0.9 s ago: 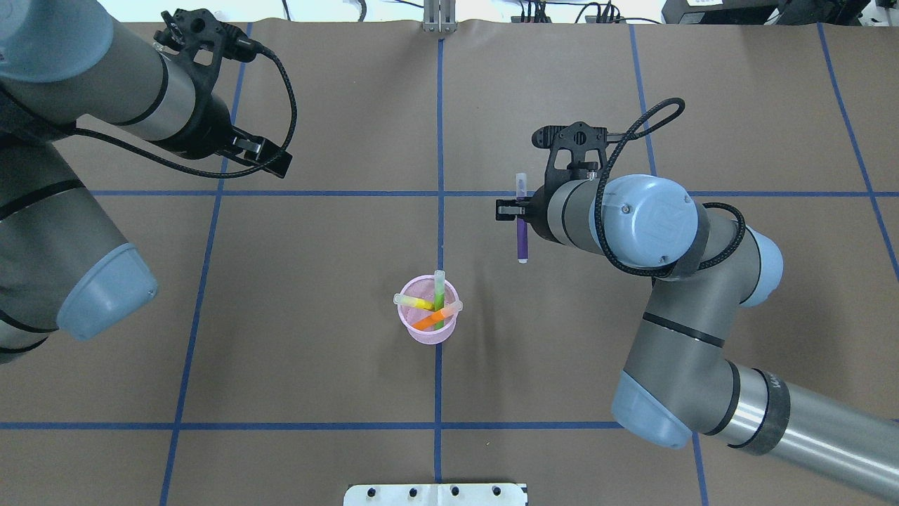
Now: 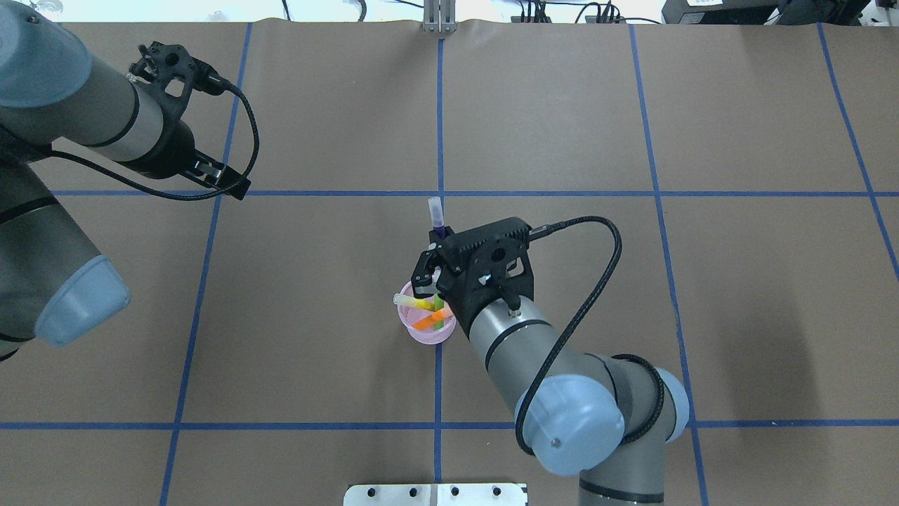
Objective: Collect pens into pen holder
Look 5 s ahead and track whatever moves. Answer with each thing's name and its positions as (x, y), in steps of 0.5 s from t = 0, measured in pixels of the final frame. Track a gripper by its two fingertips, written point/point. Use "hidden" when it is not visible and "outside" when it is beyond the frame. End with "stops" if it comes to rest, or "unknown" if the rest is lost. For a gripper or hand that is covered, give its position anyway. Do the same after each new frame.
purple highlighter pen: (440, 239) (428, 282) (420, 284) (419, 275) (421, 272) (420, 274) (424, 284) hidden hidden (428, 291) (428, 291)
robot's left gripper: (188, 167)/(242, 193) (186, 169)/(240, 194) (186, 170)/(239, 194) (186, 170)/(240, 194) (186, 170)/(239, 194) (186, 170)/(239, 194) (186, 170)/(239, 194) (186, 170)/(240, 194) (185, 171)/(239, 194) (169, 182)/(225, 202) (110, 192)/(166, 211)
robot's right gripper: (435, 232)/(447, 229) (419, 280)/(430, 276) (409, 282)/(420, 278) (411, 268)/(422, 264) (414, 266)/(425, 262) (412, 267)/(422, 263) (396, 273)/(433, 261) (377, 276)/(438, 256) (393, 226)/(452, 209) (511, 150)/(567, 144) (691, 112)/(749, 100)

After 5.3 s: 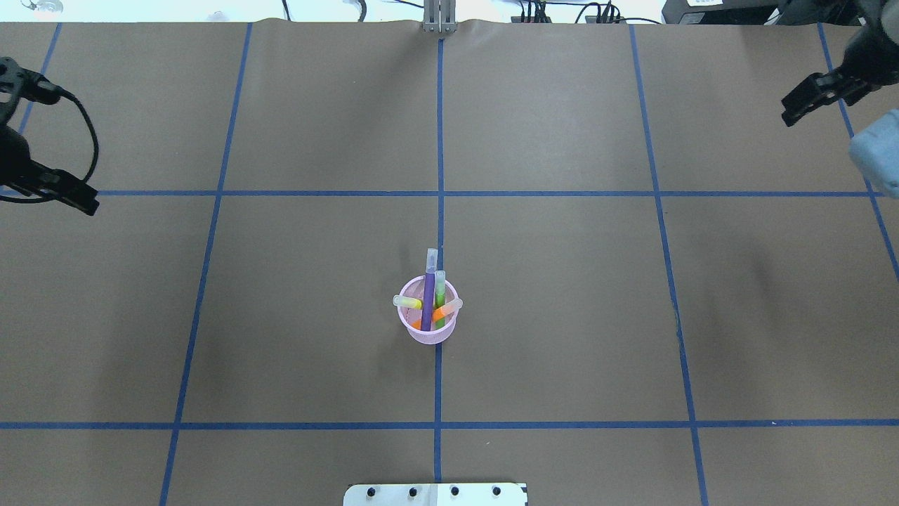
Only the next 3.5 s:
robot's left gripper: (32, 191)/(90, 209) outside outside outside outside stops
robot's right gripper: (791, 121)/(847, 102) outside outside outside outside outside stops

